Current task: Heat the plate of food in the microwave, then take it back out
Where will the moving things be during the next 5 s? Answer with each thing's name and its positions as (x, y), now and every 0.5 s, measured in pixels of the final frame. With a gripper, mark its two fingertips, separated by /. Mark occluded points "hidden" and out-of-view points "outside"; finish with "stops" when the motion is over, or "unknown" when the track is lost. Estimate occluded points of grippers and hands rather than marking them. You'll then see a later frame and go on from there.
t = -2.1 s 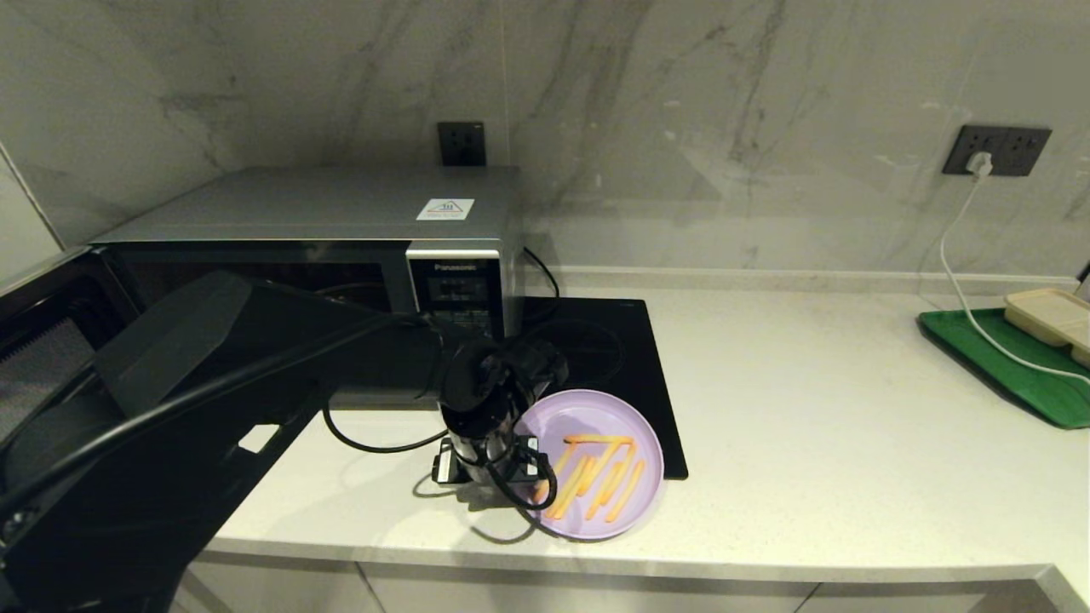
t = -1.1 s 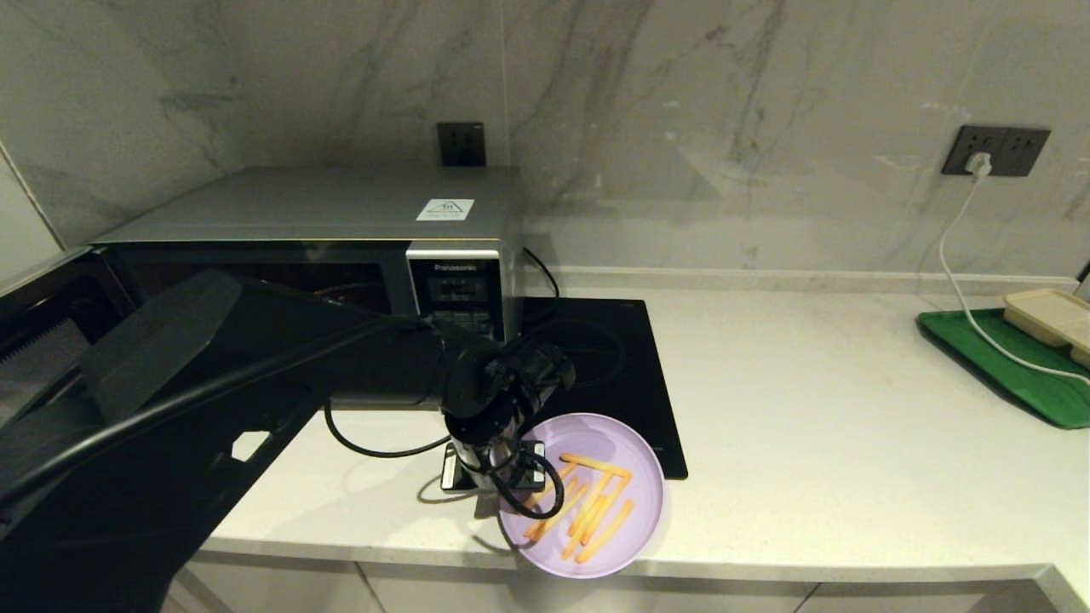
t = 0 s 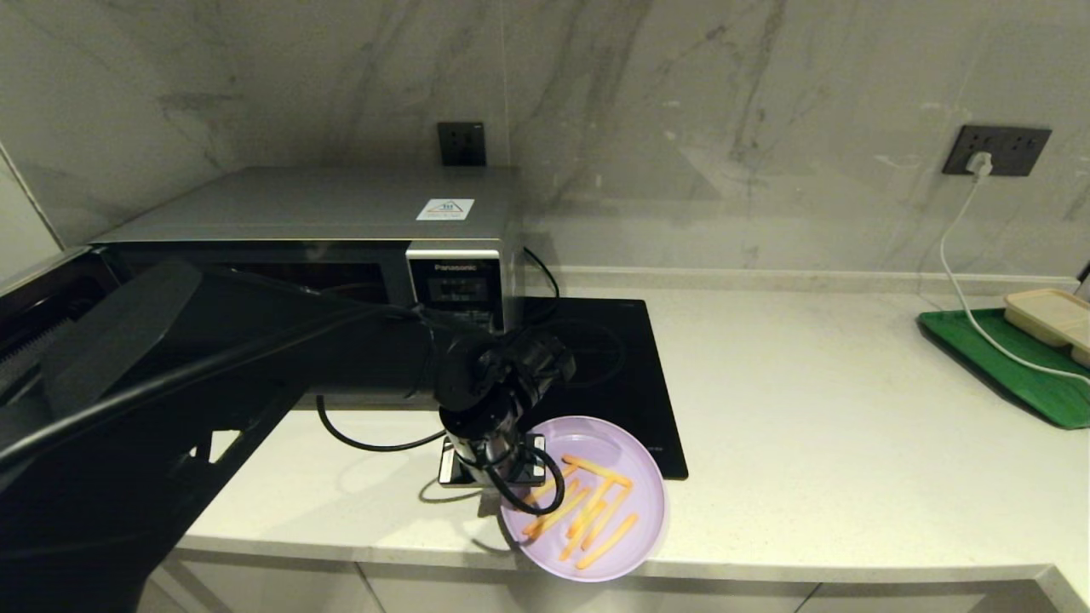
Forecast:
purple plate of fries: (582, 497) (586, 500) (597, 499) (606, 496) (607, 492) (608, 497) (601, 496) (593, 494) (552, 486) (509, 478) (457, 474)
robot's left gripper: (502, 484)/(507, 484) (504, 484)/(508, 484) (517, 481)/(520, 481) (529, 481)/(532, 481) (530, 473)/(533, 472) (526, 483)/(529, 482) (518, 485)/(521, 484) (500, 486)/(504, 484) (450, 480)/(453, 478) (419, 492)/(422, 490) (363, 485)/(366, 482)

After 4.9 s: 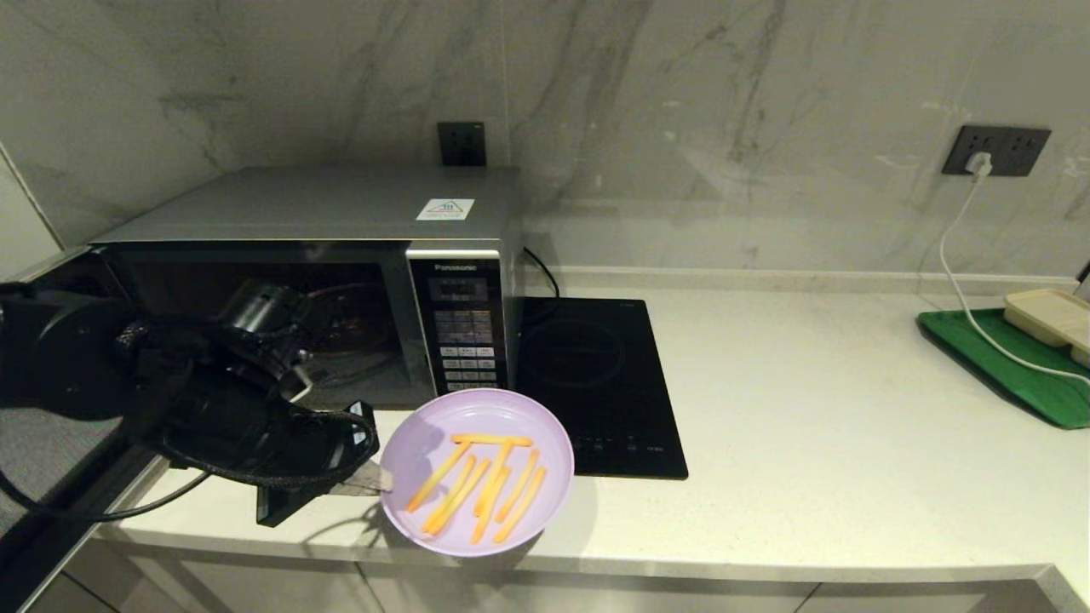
purple plate of fries: (477, 472) (402, 482) (327, 468) (317, 423) (318, 387) (311, 372) (304, 357) (300, 346) (306, 330) (317, 318) (320, 319)
robot's left gripper: (383, 487)/(387, 485) (306, 507)/(309, 504) (233, 505)/(236, 502) (233, 467)/(236, 464) (248, 434)/(250, 430) (246, 419)/(248, 416) (245, 411)/(247, 408) (255, 394)/(255, 391) (271, 372)/(272, 370) (285, 360)/(285, 358) (290, 362)/(291, 360)

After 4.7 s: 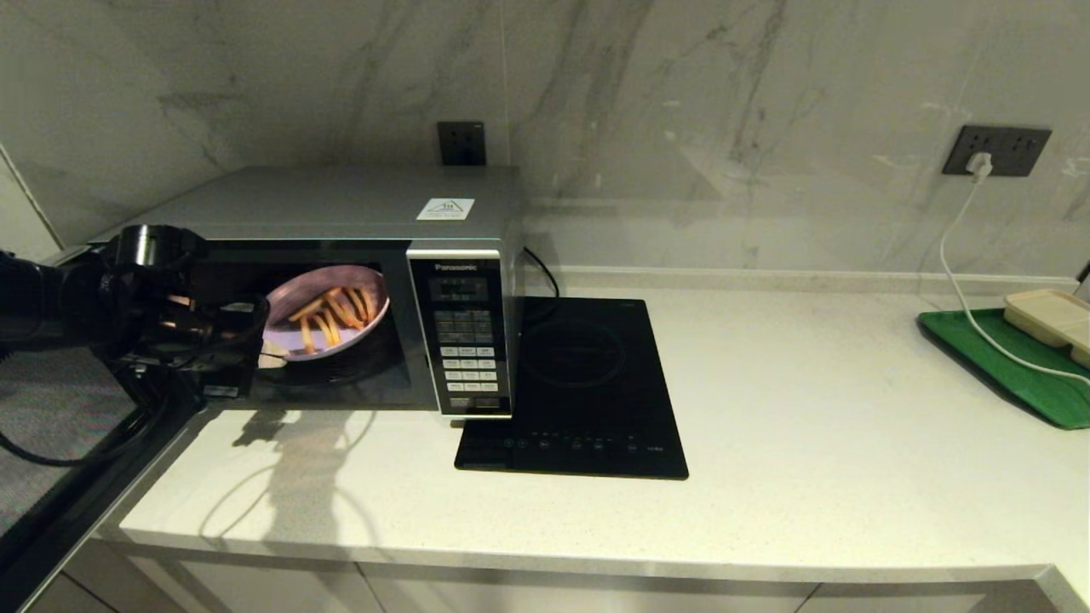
purple plate of fries: (320, 313) (320, 322) (319, 330) (319, 337) stops
robot's left gripper: (287, 355)/(287, 353) (291, 369)/(292, 366) (285, 374)/(286, 371) (283, 376)/(284, 373) (277, 383)/(286, 345) (257, 383)/(275, 314) (173, 478)/(207, 436) outside outside stops

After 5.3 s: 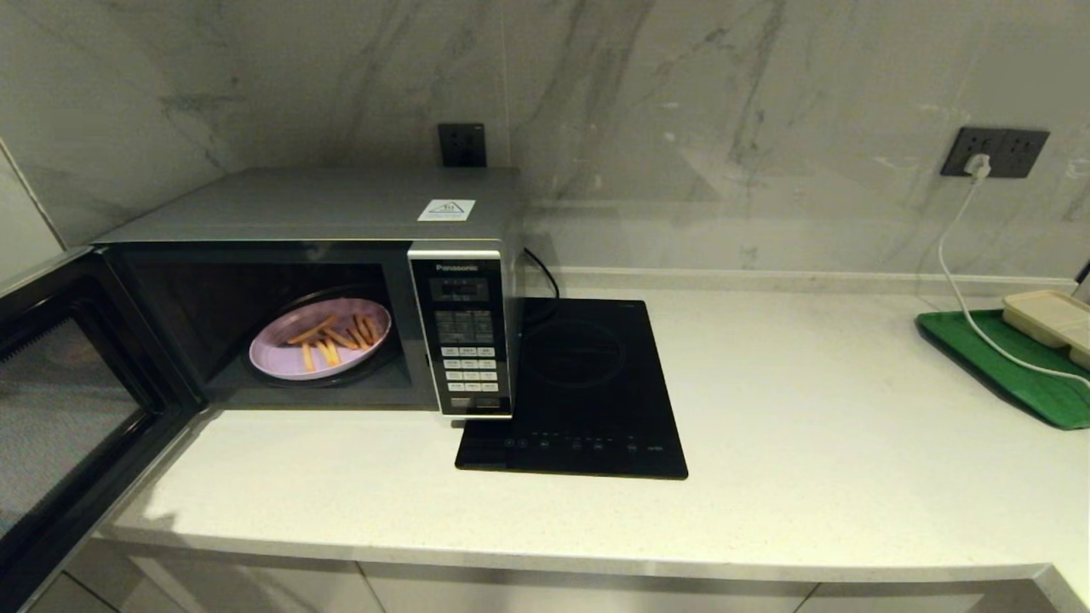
microwave door with silver handle: (61, 415) (61, 415) (66, 421) (117, 410) (216, 376) (255, 359) (257, 353) (259, 347) (261, 342) stops
robot's left gripper: outside outside outside outside (104, 341)/(107, 340) (164, 366)/(167, 364) (315, 354)/(318, 353) (356, 337)/(359, 336) (399, 320)/(401, 320) (391, 318)/(393, 318) (398, 304)/(400, 303)

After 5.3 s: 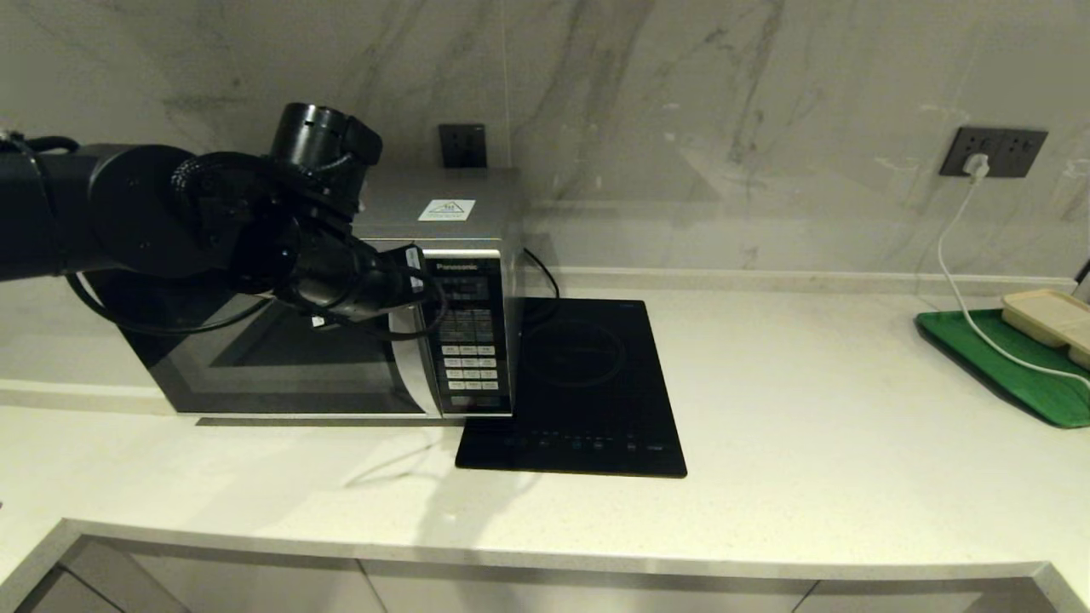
robot's left gripper: (406, 300)/(408, 299) (412, 402)/(415, 402) (419, 447)/(422, 447) (476, 441)/(478, 442) (499, 456)/(501, 457) (482, 439)/(484, 439) (497, 419)/(499, 419) (493, 412)/(495, 412) (490, 407)/(492, 407) (489, 404)/(491, 404) (488, 416)/(489, 416)

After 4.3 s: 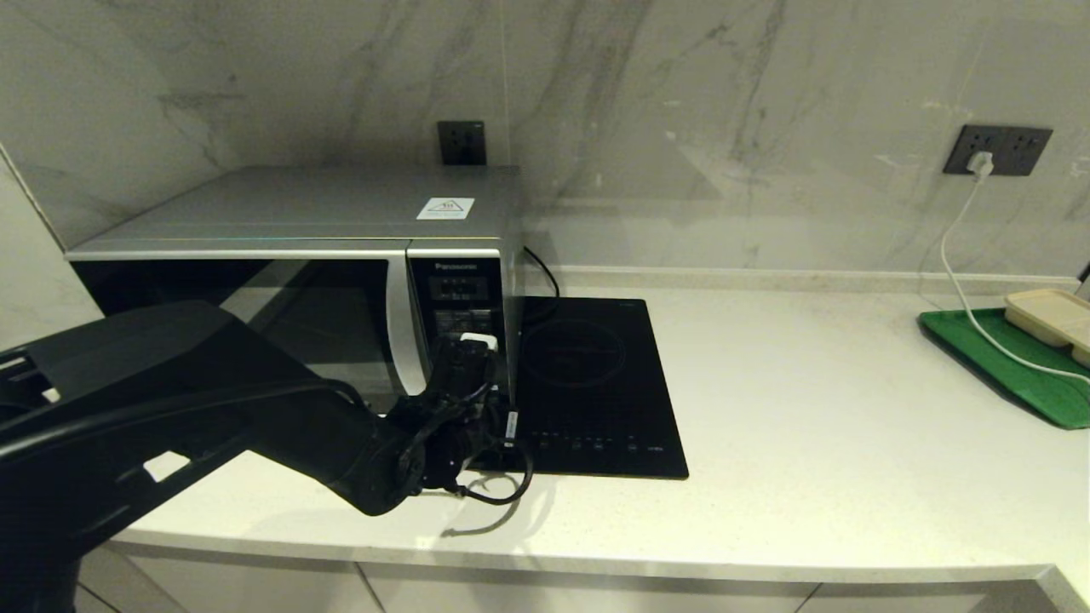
robot's left gripper: (489, 405)/(491, 405) (488, 404)/(490, 404) (486, 462)/(488, 463) (448, 489)/(451, 489) (163, 468)/(166, 467) outside outside outside outside stops

